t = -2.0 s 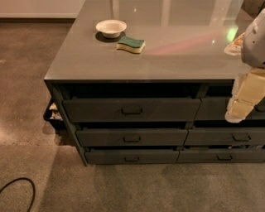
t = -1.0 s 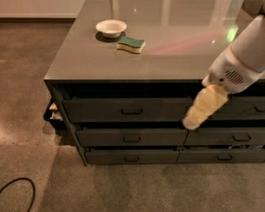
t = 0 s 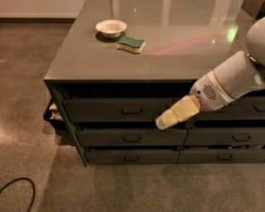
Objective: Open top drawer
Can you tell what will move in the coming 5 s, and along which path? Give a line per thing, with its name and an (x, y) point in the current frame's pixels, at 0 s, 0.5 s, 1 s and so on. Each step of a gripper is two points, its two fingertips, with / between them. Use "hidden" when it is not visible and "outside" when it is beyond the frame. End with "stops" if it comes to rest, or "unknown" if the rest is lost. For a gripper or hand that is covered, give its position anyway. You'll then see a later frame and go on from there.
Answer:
robot gripper with yellow fingers: (159, 124)/(194, 93) (152, 118)/(187, 96) (145, 109)/(180, 99) (143, 108)/(178, 99) (139, 101)/(171, 99) (135, 94)/(164, 99) (132, 90)/(159, 100) (130, 88)/(155, 101) (127, 87)/(152, 101) (124, 85)/(148, 101) (120, 85)/(144, 100)

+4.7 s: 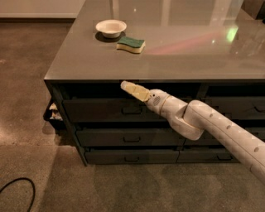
robot gripper with yellow fingers: (123, 84)/(147, 101) (118, 85)/(143, 100) (114, 85)/(139, 100) (111, 86)/(137, 100) (110, 87)/(136, 100) (114, 90)/(140, 101) (116, 91)/(142, 101) (116, 92)/(143, 101) (115, 94)/(143, 100) (115, 96)/(143, 100) (116, 97)/(145, 100)

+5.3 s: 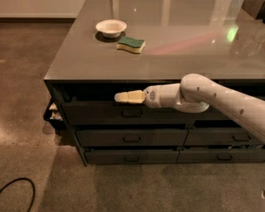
dark gray drawer with metal handle: (132, 111) (132, 111) (132, 111) (132, 112) (132, 113) (132, 114) (132, 114) (132, 115) (132, 116) stops
robot gripper with yellow fingers: (116, 98)/(145, 100) (117, 98)/(146, 100) (117, 98)/(146, 100) (117, 99)/(146, 101) (118, 100)/(147, 102) (119, 102)/(148, 104) (119, 103)/(149, 105) (119, 104)/(149, 106) (121, 106)/(151, 108) (121, 107)/(151, 108) (122, 108)/(152, 109)

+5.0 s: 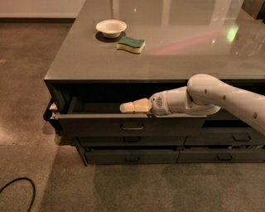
robot gripper with yellow fingers: (122, 108)/(152, 109) (122, 110)/(152, 110) (121, 111)/(152, 109) (119, 110)/(150, 108) (118, 111)/(148, 106) (117, 111)/(147, 105) (116, 112)/(147, 105) (117, 111)/(147, 105) (117, 112)/(147, 104) (120, 118)/(149, 105) (122, 121)/(151, 106)

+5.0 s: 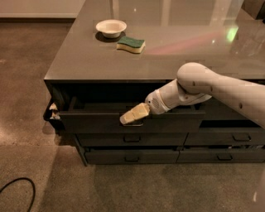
robot gripper with yellow fingers: (122, 121)/(151, 106) (125, 125)/(154, 107) (126, 124)/(155, 108) (125, 122)/(154, 108) (122, 118)/(151, 107) (119, 117)/(147, 106) (122, 118)/(149, 107) (127, 121)/(154, 109) (130, 123)/(157, 111) (136, 126)/(160, 113) (138, 128)/(162, 115)

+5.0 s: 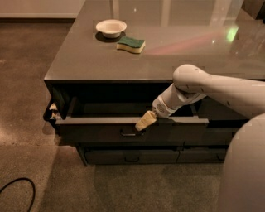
dark gray drawer with metal handle: (132, 121) (132, 122) (132, 124) (132, 128) (133, 131) (133, 134) (133, 134) (133, 135) (133, 138) stops
robot gripper with yellow fingers: (138, 128)/(162, 115) (138, 131)/(163, 116) (140, 138)/(165, 120) (146, 145)/(170, 126) (152, 153)/(176, 132) (156, 158)/(180, 136) (157, 159)/(181, 137) (158, 160)/(181, 138) (158, 167)/(185, 143) (159, 169)/(185, 144) (161, 174)/(187, 147)

